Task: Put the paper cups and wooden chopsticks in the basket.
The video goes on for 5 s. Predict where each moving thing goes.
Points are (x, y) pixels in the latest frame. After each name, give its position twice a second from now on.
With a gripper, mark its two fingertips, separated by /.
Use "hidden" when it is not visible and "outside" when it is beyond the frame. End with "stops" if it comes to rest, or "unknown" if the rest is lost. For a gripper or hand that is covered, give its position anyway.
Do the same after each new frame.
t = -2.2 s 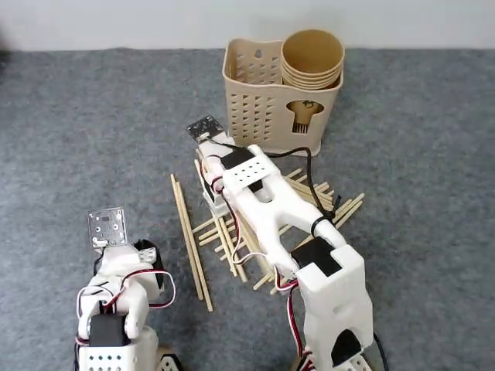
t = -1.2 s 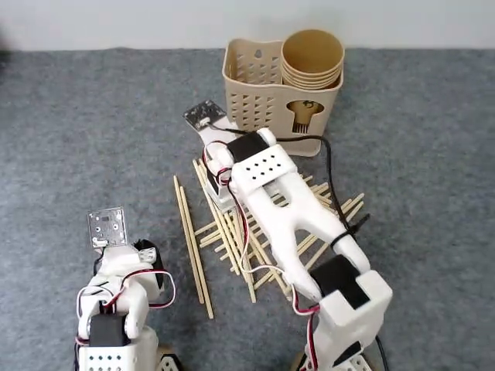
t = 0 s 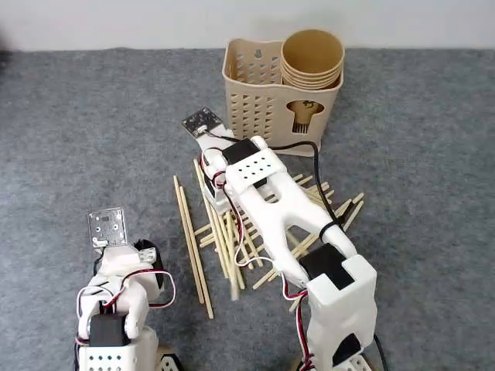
wooden chopstick: (234, 212) (233, 213) (232, 214) (232, 226) (233, 221) (233, 205) (235, 133) (241, 62) (256, 50) (250, 67) (248, 77)
wooden chopstick: (278, 218) (289, 209) (285, 215) stops
right gripper: (224, 213)/(247, 202) (217, 221)/(241, 209) (216, 226)/(235, 216) (220, 227)/(229, 222) (224, 220)/(230, 216) (229, 204)/(235, 201) (228, 109)/(236, 106) (231, 14)/(240, 11) (250, 4)/(262, 3) (259, 43)/(283, 38) (263, 146)/(287, 139)

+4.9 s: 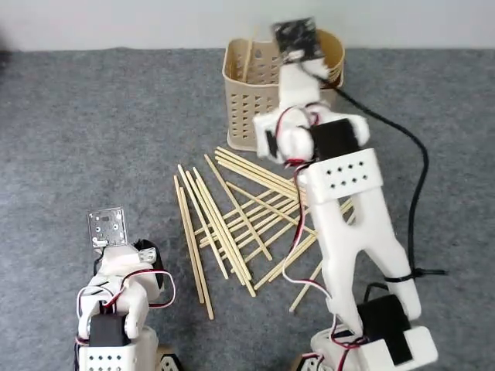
wooden chopstick: (245, 73) (261, 90) (261, 90) (261, 90) (261, 90) (261, 90) (261, 90) hidden hidden hidden hidden
wooden chopstick: (215, 228) (215, 228) (216, 227) (217, 227) (217, 220) (217, 180) (213, 127) (228, 76) (237, 35) (246, 41) (248, 63)
wooden chopstick: (222, 223) (222, 223) (222, 223) (221, 223) (219, 214) (219, 173) (214, 118) (231, 71) (240, 34) (249, 41) (251, 62)
wooden chopstick: (225, 238) (225, 238) (226, 238) (225, 239) (220, 242) (223, 231) (214, 218) stops
wooden chopstick: (238, 207) (238, 207) (236, 208) (232, 210) (223, 209) (224, 182) (222, 145) (243, 185) (224, 212) (232, 207) (239, 202)
right gripper: (272, 133)/(297, 127) (226, 199)/(247, 189) (212, 215)/(231, 205) (209, 220)/(224, 212) (211, 213)/(220, 209) (213, 174)/(222, 170) (208, 115)/(217, 111) (221, 49)/(232, 46) (232, 7)/(244, 6) (239, 0)/(253, 0) (241, 35)/(260, 31)

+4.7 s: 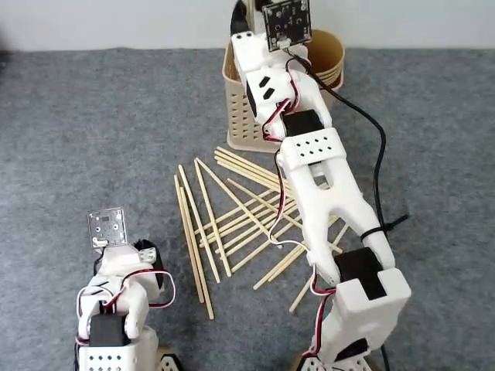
wooden chopstick: (250, 48) (247, 72) (246, 77) (246, 77) (246, 77) (246, 77) hidden hidden hidden hidden hidden
wooden chopstick: (253, 48) (249, 72) (248, 77) (248, 77) (248, 77) (248, 77) hidden hidden hidden hidden hidden
wooden chopstick: (199, 223) (199, 223) (199, 223) (199, 223) (199, 223) (207, 219) (213, 189) (217, 142) (226, 89) (237, 52) (239, 54)
wooden chopstick: (213, 218) (213, 218) (213, 218) (213, 218) (213, 218) (215, 217) (217, 188) (219, 141) (227, 88) (239, 52) (241, 54)
right gripper: (241, 0)/(257, 0) (240, 58)/(263, 52) (225, 124)/(248, 115) (206, 192)/(228, 181) (199, 225)/(220, 213) (207, 221)/(218, 214) (212, 191)/(219, 187) (215, 146)/(222, 142) (219, 71)/(228, 69) (225, 4)/(236, 3) (226, 37)/(239, 33)

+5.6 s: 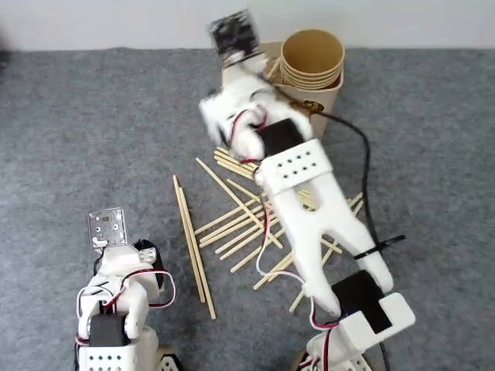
wooden chopstick: (189, 240) (189, 240) (188, 240) (198, 237) (213, 209) (220, 121) (240, 50) (253, 38) (248, 58) (243, 78) (243, 79)
wooden chopstick: (197, 253) (197, 253) (197, 253) (213, 254) (220, 228) (224, 133) (242, 58) (256, 41) (253, 58) (249, 75) (249, 76)
right gripper: (216, 113)/(237, 103) (194, 182)/(214, 171) (184, 224)/(203, 213) (193, 221)/(201, 217) (204, 194)/(211, 190) (212, 96)/(222, 93) (233, 23)/(244, 21) (248, 27)/(262, 26) (250, 78)/(268, 74) (251, 130)/(274, 122) (244, 156)/(267, 147)

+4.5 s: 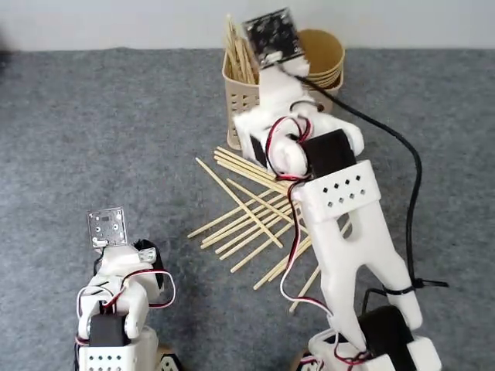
wooden chopstick: (239, 202) (239, 202) (239, 202) (239, 202) (239, 206) (237, 188) (240, 136) (246, 75) (248, 47) (245, 67) (245, 72)
wooden chopstick: (284, 216) (283, 216) (283, 217) (282, 217) (264, 228) (262, 225) (263, 226) (263, 229) stops
right gripper: (251, 133)/(275, 125) (244, 157)/(266, 149) (236, 182)/(258, 173) (228, 206)/(250, 196) (235, 205)/(244, 200) (234, 189)/(241, 185) (235, 123)/(243, 121) (236, 46)/(246, 45) (237, 9)/(250, 6) (236, 30)/(255, 21) (237, 103)/(258, 93)

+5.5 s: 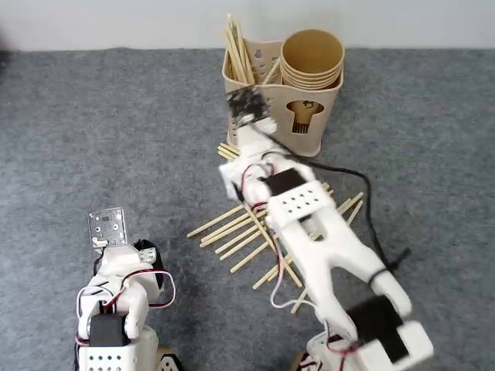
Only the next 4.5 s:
wooden chopstick: (263, 231) (263, 231) (263, 231) (256, 237) (246, 162) (235, 88) (246, 46) (249, 48) (246, 81) (244, 89)
right gripper: (239, 189)/(261, 180) (234, 209)/(256, 200) (241, 209)/(254, 203) (241, 210)/(248, 207) (230, 123)/(238, 121) (219, 35)/(228, 35) (207, 0)/(217, 0) (217, 0)/(226, 0) (226, 22)/(242, 13) (247, 138)/(267, 129)

